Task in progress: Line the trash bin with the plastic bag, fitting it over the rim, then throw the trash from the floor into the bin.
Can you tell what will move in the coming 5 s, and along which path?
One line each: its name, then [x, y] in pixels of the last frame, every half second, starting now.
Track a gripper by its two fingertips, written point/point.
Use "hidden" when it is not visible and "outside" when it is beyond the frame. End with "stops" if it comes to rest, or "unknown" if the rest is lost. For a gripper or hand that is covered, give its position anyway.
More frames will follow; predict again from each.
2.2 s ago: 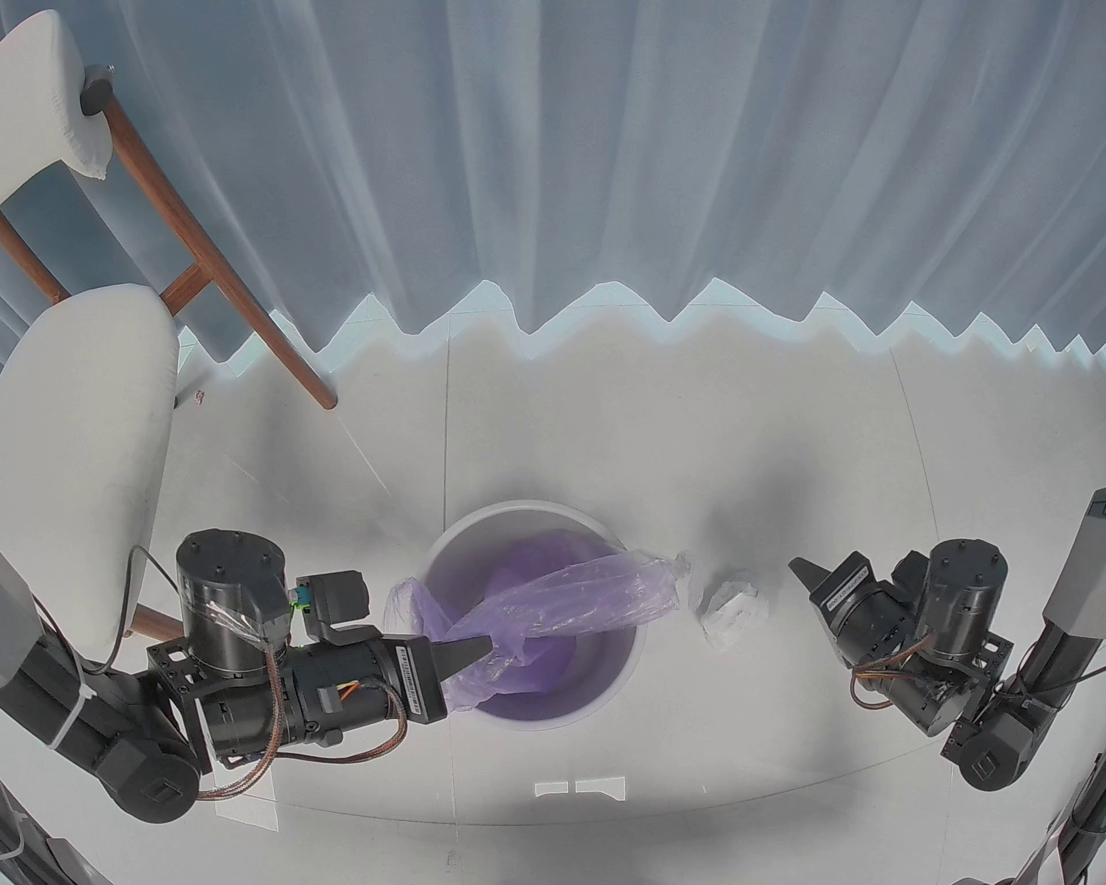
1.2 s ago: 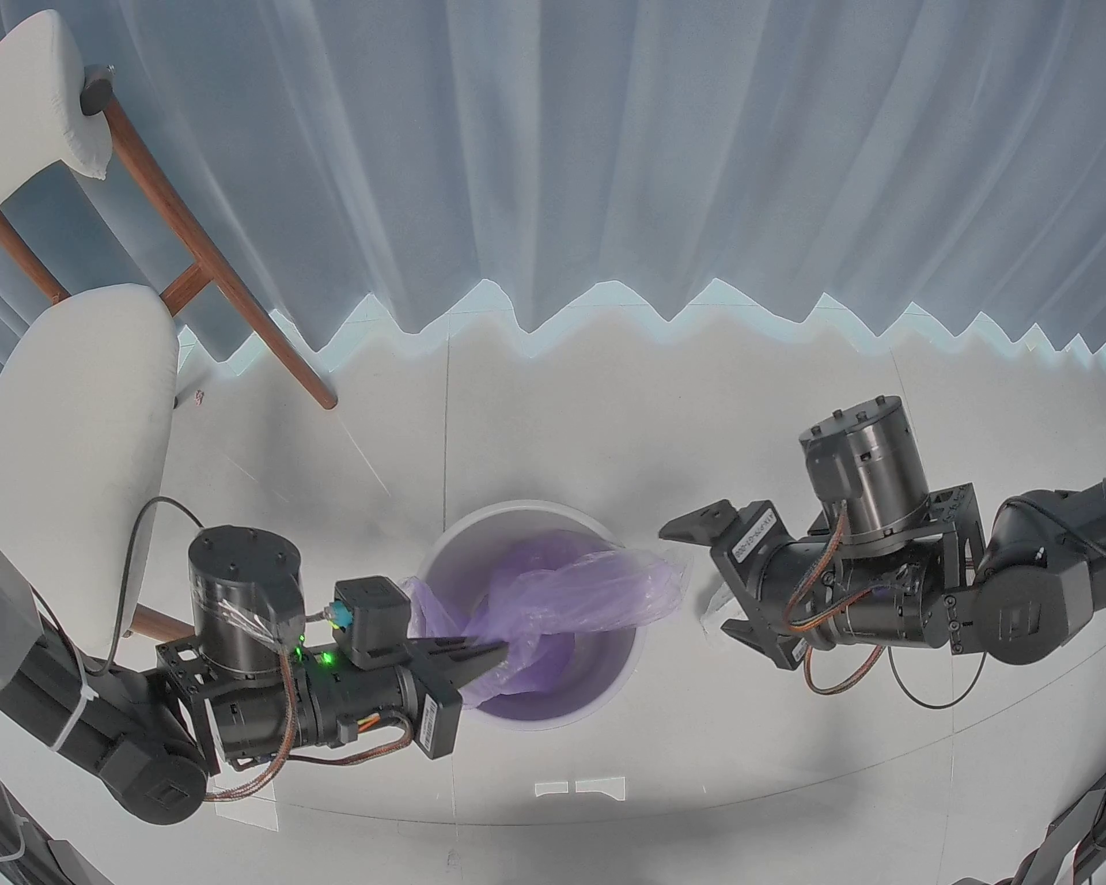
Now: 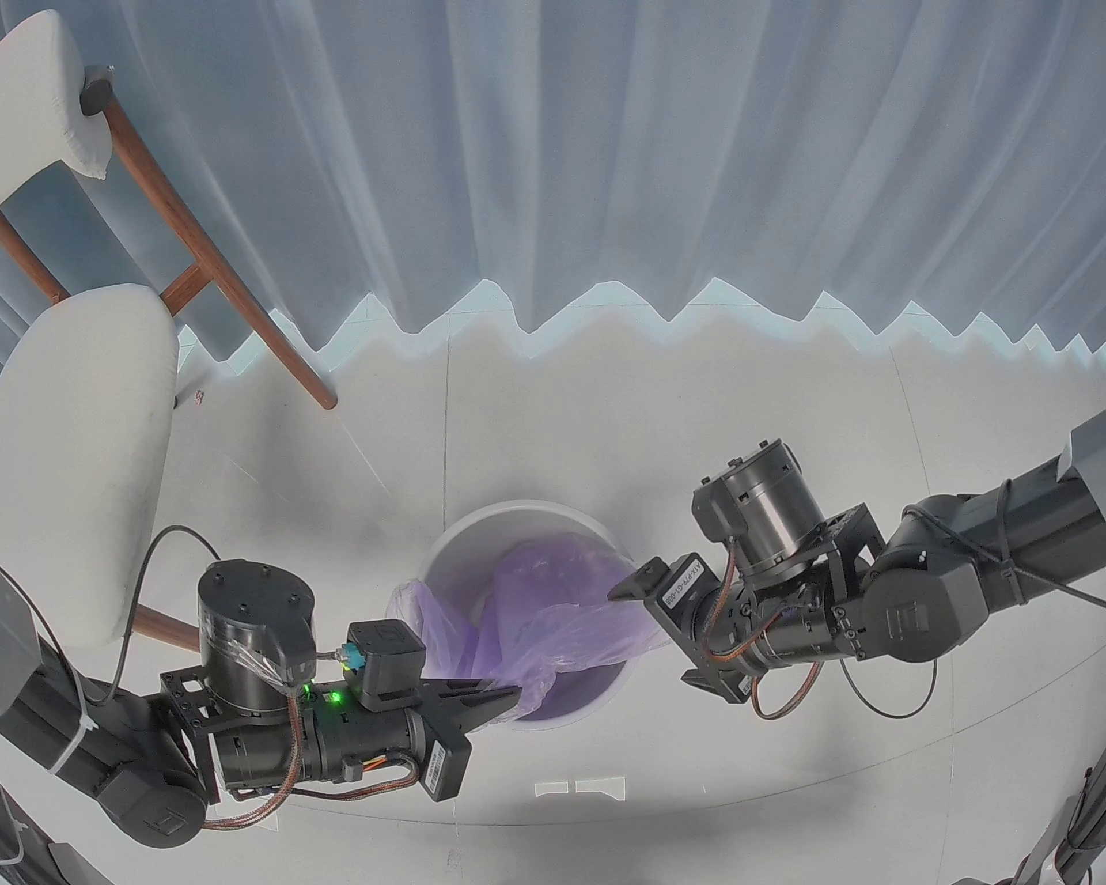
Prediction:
purple plastic bag: [531, 621] [530, 622] [529, 622] [531, 620] [535, 609] [542, 594] [545, 597] [546, 610] [548, 615] stops
robot's left gripper: [513, 689]/[517, 693] [513, 686]/[517, 690] [514, 683]/[519, 687] [512, 676]/[516, 680] [511, 649]/[529, 664] [396, 567]/[488, 597] [370, 627]/[441, 678] [386, 564]/[438, 645] [374, 630]/[425, 692] [350, 674]/[415, 682] [374, 663]/[443, 668]
robot's right gripper: [617, 601]/[687, 678] [622, 658]/[699, 727] [614, 635]/[686, 704] [638, 657]/[642, 661] [631, 546]/[636, 549] [638, 515]/[643, 516] [635, 514]/[639, 514] [643, 546]/[647, 545] [652, 546]/[656, 545] [653, 544]/[657, 544] [656, 554]/[660, 553]

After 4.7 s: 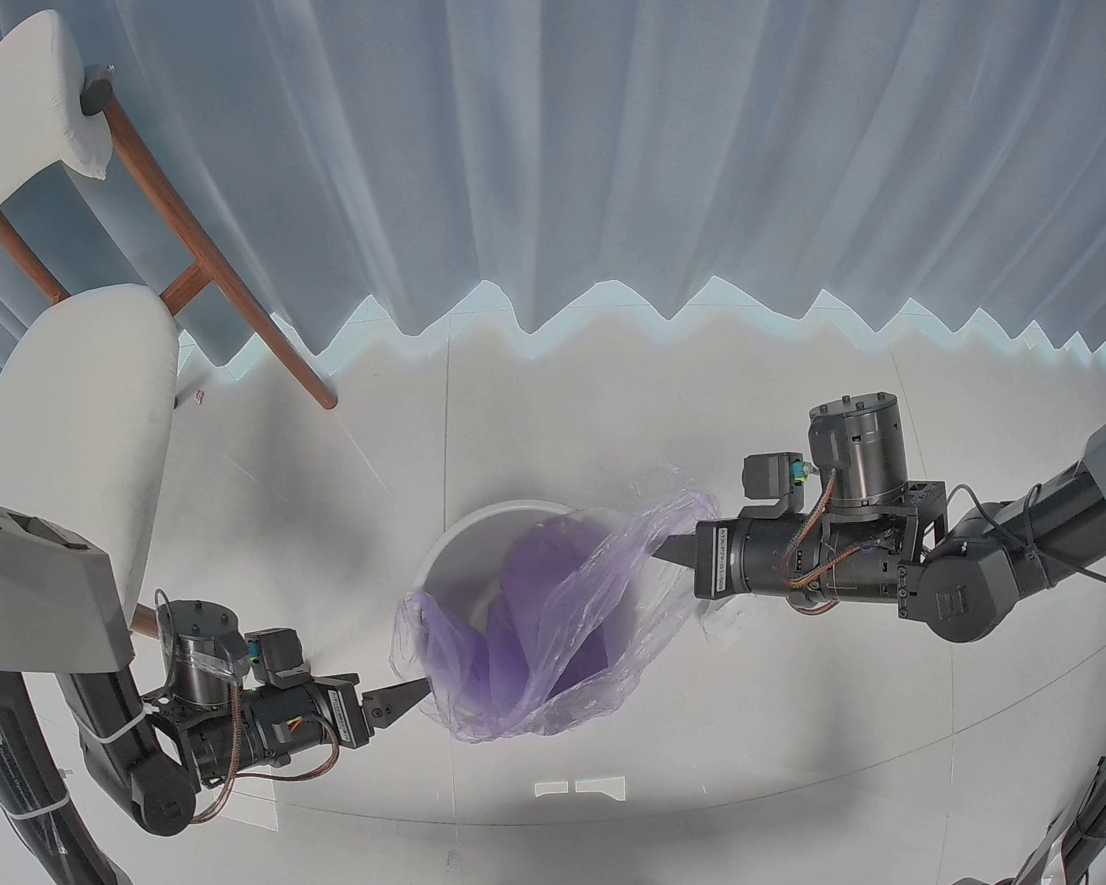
purple plastic bag: [551, 615] [555, 617] [555, 622] [535, 550] [515, 477] [520, 502] [530, 531] [546, 567] [562, 603] [569, 622] [577, 641]
robot's left gripper: [358, 678]/[426, 685] [393, 651]/[462, 657] [416, 661]/[420, 661] [402, 581]/[406, 581] [372, 483]/[376, 482] [366, 503]/[370, 502] [406, 579]/[410, 579] [400, 655]/[403, 657] [423, 728]/[425, 731] [410, 753]/[413, 756] [409, 750]/[421, 759]
robot's right gripper: [655, 551]/[659, 550] [657, 556]/[661, 555] [663, 560]/[667, 560] [677, 427]/[681, 428] [642, 373]/[646, 374] [639, 426]/[642, 426] [657, 486]/[661, 485] [701, 551]/[704, 550] [718, 617]/[721, 616] [713, 640]/[716, 639] [707, 627]/[761, 611]

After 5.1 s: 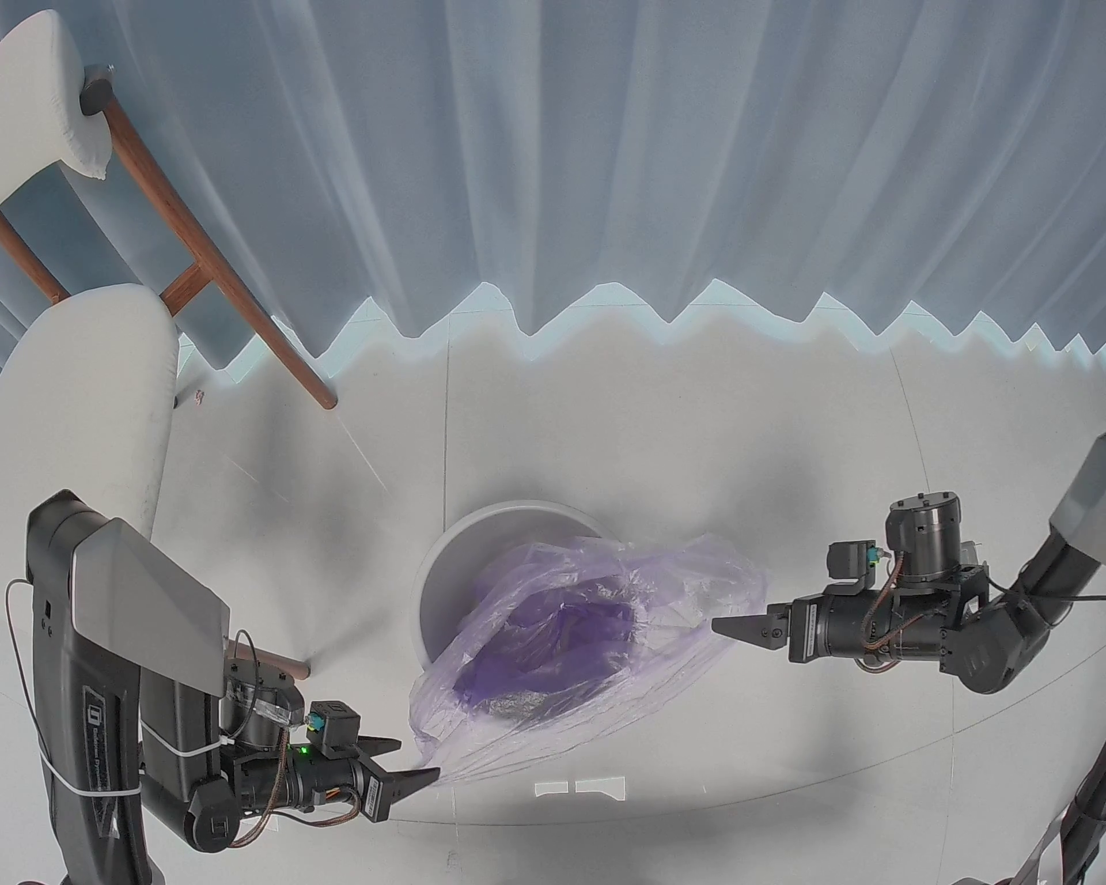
purple plastic bag: [579, 645] [570, 624] [565, 618] [564, 617] [559, 617] [553, 605] [543, 573] [536, 551] [534, 578] stops
robot's left gripper: [401, 746]/[435, 771] [384, 713]/[446, 770] [407, 614]/[474, 655] [437, 516]/[509, 545] [499, 544]/[510, 549] [439, 556]/[443, 556] [410, 506]/[413, 505] [397, 531]/[399, 529] [388, 575]/[391, 573] stops
robot's right gripper: [718, 627]/[772, 614] [728, 622]/[778, 626] [701, 662]/[763, 670] [677, 647]/[741, 669] [668, 626]/[700, 642] [709, 591]/[712, 594] [705, 521]/[708, 523] [686, 525]/[689, 526] [684, 554]/[688, 555] [680, 550]/[683, 552] [681, 522]/[684, 524]

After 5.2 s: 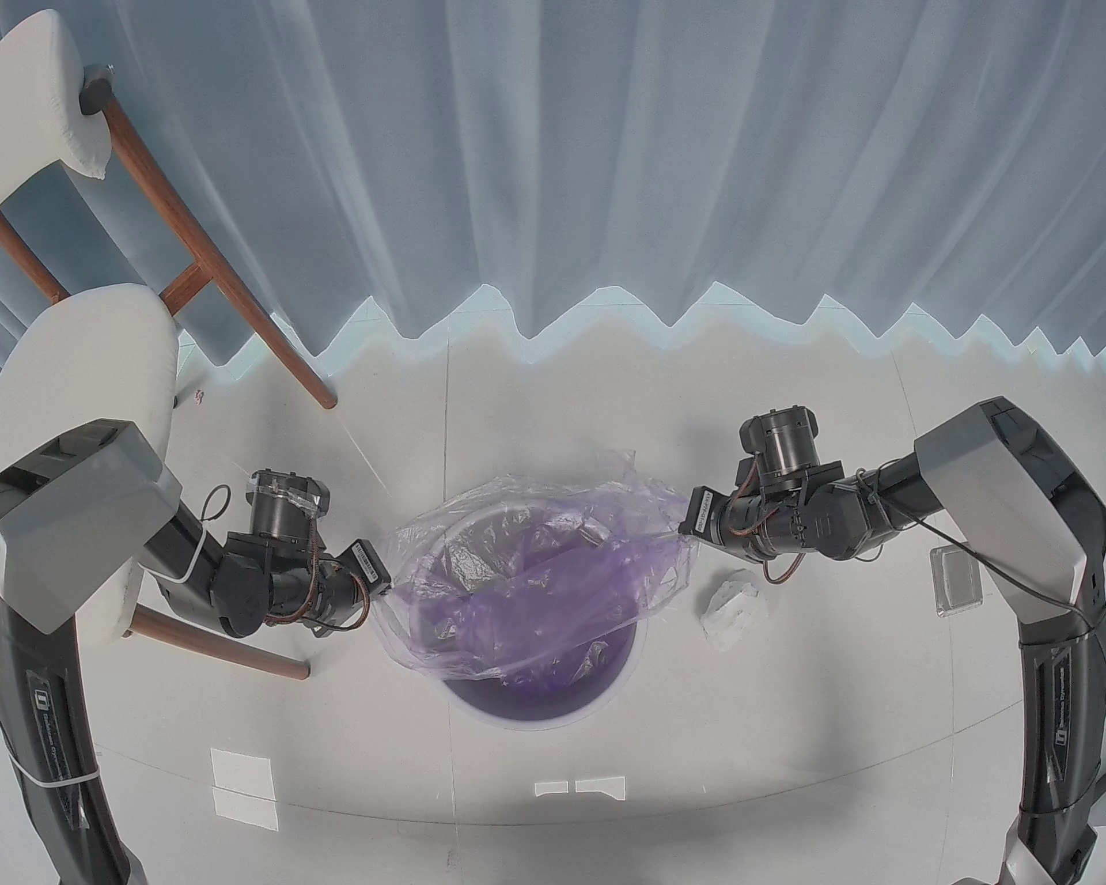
purple plastic bag: [534, 583] [537, 595] [541, 597] [543, 598] [538, 600] [541, 600] [541, 600] [541, 600] [539, 604] [537, 610] [546, 643]
robot's left gripper: [386, 589]/[389, 587] [396, 642]/[399, 640] [391, 646]/[393, 644] [362, 678]/[416, 644] [318, 699]/[381, 660] [379, 700]/[420, 627] [453, 706]/[493, 629] [449, 694]/[479, 616] [457, 680]/[484, 602] [467, 679]/[468, 676] [461, 768]/[464, 766]
robot's right gripper: [684, 531]/[688, 533] [690, 566]/[693, 567] [676, 550]/[730, 585] [659, 518]/[706, 596] [588, 547]/[631, 639] [597, 550]/[642, 638] [662, 551]/[707, 639] [589, 578]/[636, 666] [581, 593]/[626, 679] [617, 662]/[620, 666] [640, 752]/[645, 755]

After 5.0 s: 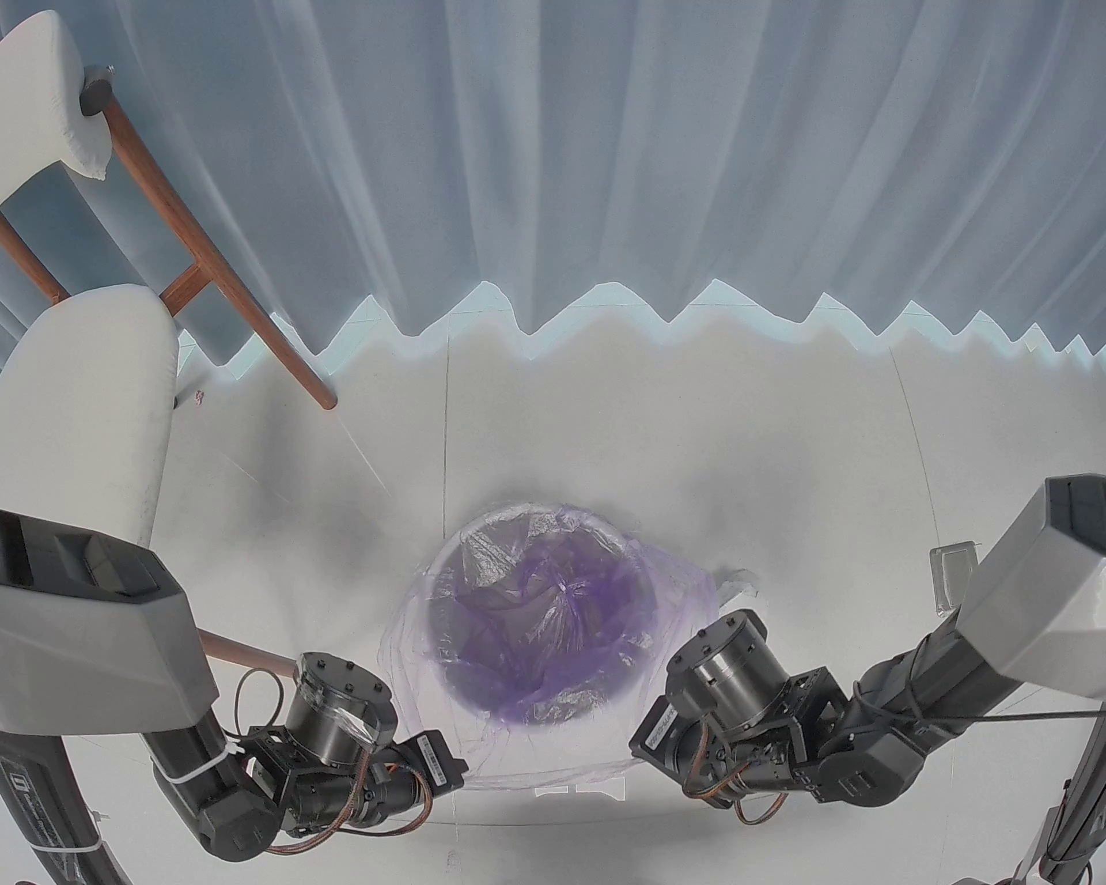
robot's left gripper: [461, 768]/[464, 766] [437, 791]/[441, 791] [427, 777]/[431, 777] [379, 786]/[460, 784] [349, 760]/[431, 759] [329, 743]/[408, 751] [328, 729]/[405, 735] [334, 723]/[414, 734] [361, 709]/[440, 720] [349, 691]/[423, 701] [323, 678]/[401, 688]
robot's right gripper: [640, 752]/[645, 755] [642, 775]/[647, 777] [651, 752]/[655, 754] [631, 750]/[709, 778] [673, 744]/[751, 777] [716, 640]/[785, 679] [698, 625]/[767, 652] [707, 629]/[776, 657] [676, 625]/[745, 650] [667, 629]/[736, 642] [699, 629]/[767, 650]

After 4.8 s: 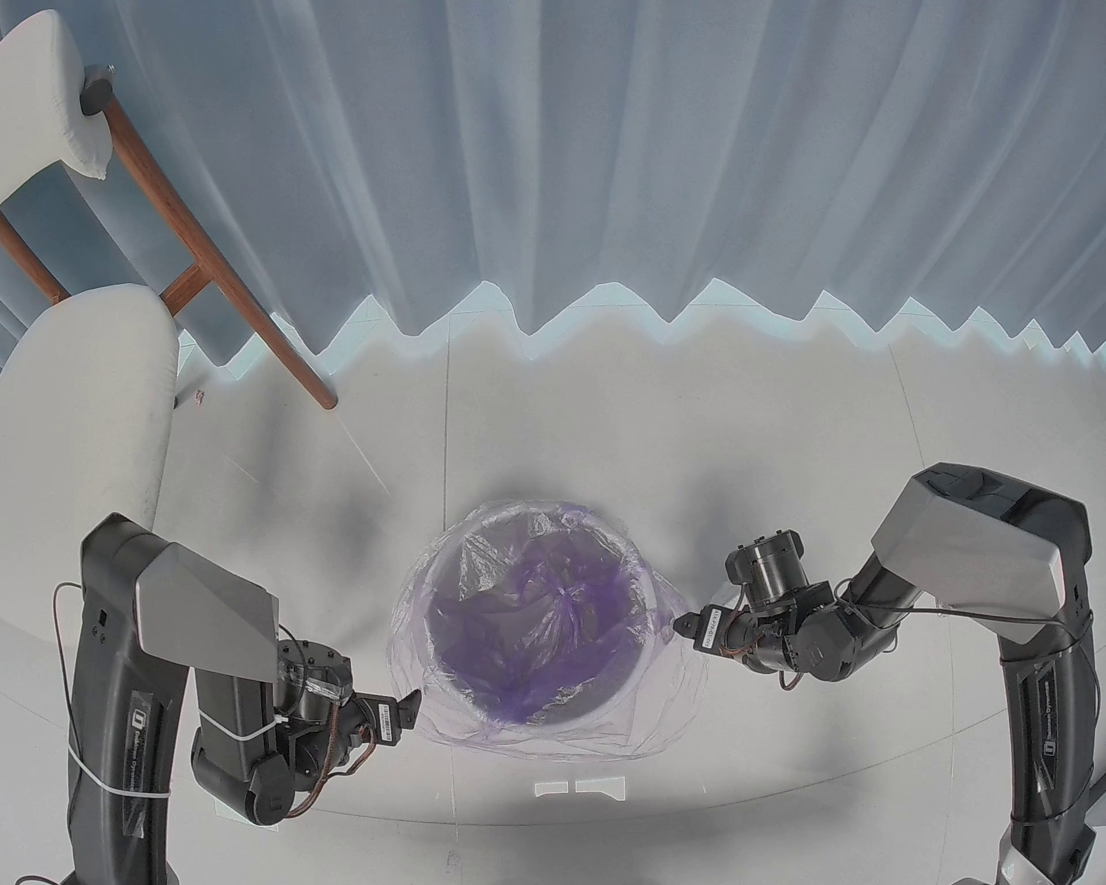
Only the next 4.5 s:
purple plastic bag: [543, 633] [544, 634] [544, 619] [546, 574] stops
robot's left gripper: [340, 686]/[415, 695] [297, 681]/[379, 689] [320, 681]/[402, 680] [327, 694]/[408, 692] [331, 654]/[406, 643] [384, 636]/[395, 634] [393, 649]/[397, 648] [365, 653]/[427, 647] [318, 610]/[400, 605] [241, 558]/[318, 550]
robot's right gripper: [681, 627]/[749, 644] [741, 635]/[809, 666] [797, 660]/[859, 698] [811, 658]/[872, 698] [818, 647]/[878, 689] [832, 649]/[888, 695] [839, 661]/[891, 712] [837, 663]/[889, 713] [826, 642]/[874, 701] [728, 586]/[780, 663]

